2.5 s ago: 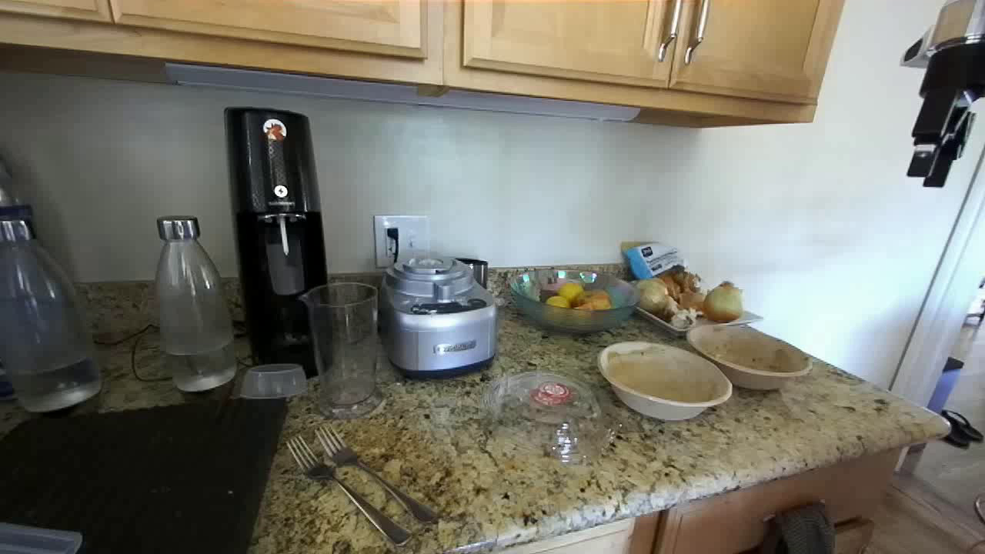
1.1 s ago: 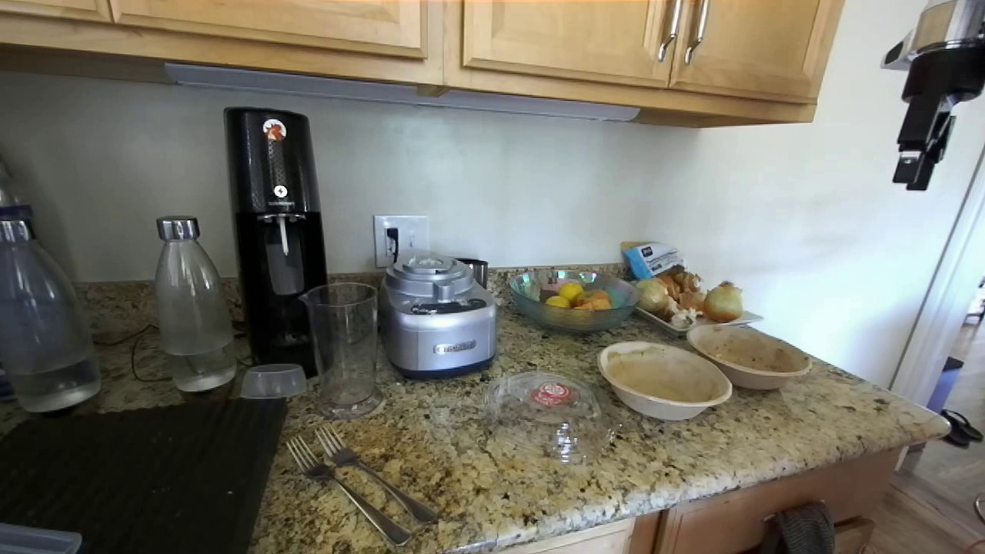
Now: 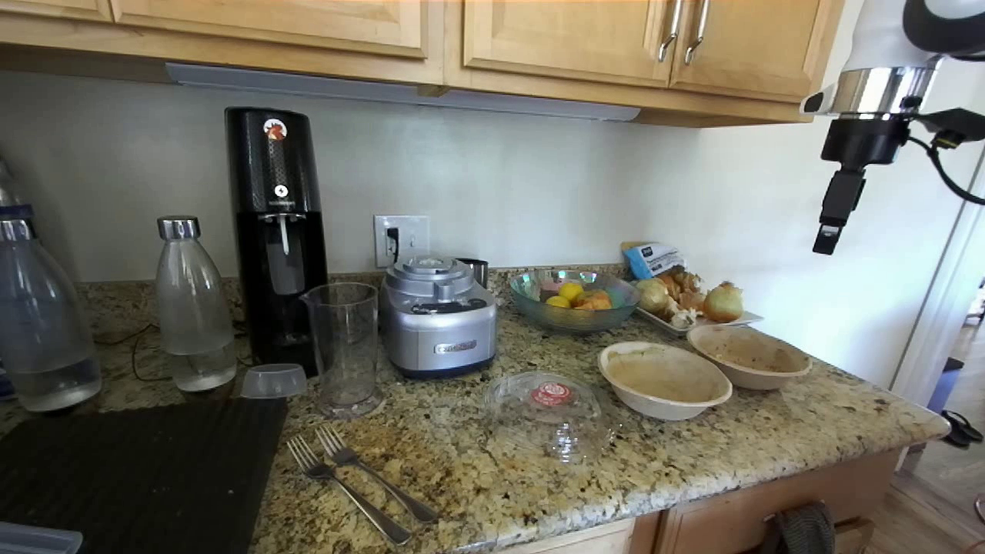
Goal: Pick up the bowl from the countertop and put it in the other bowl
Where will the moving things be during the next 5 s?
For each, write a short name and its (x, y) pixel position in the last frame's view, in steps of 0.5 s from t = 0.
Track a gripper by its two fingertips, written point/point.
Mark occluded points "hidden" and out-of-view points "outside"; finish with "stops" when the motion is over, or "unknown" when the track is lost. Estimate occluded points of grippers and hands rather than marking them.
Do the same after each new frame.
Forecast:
beige paper bowl: (665, 380) (665, 380) (665, 380) (665, 380) (665, 380) (665, 380) (665, 380) (665, 380) (665, 380) (663, 376) (651, 357)
gripper: (827, 241)/(822, 252) (820, 243)/(813, 255) (773, 281)/(764, 302) (745, 305)/(738, 331) (743, 307)/(736, 333) (712, 352)/(706, 383) (688, 377)/(685, 414) (672, 391)/(669, 421) (664, 401)/(662, 412) (659, 397)/(658, 400) (646, 365)/(645, 367)

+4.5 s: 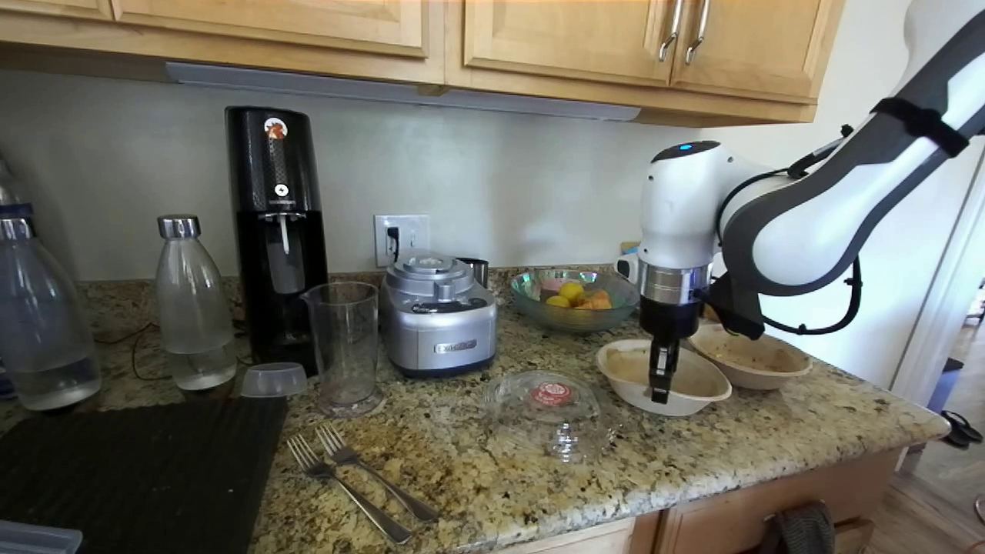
beige paper bowl: (663, 377) (652, 359) (647, 328) (674, 305) (721, 296) (769, 311) (785, 334) (774, 344) (758, 349) stops
gripper: (659, 398)/(659, 400) (647, 367)/(646, 369) (637, 331)/(636, 333) (654, 305)/(653, 307) (705, 293)/(704, 295) (751, 315)/(750, 316) (760, 340)/(758, 342) (749, 349)/(749, 350) (732, 350)/(731, 351) (725, 353)/(719, 360) (720, 326)/(701, 346)

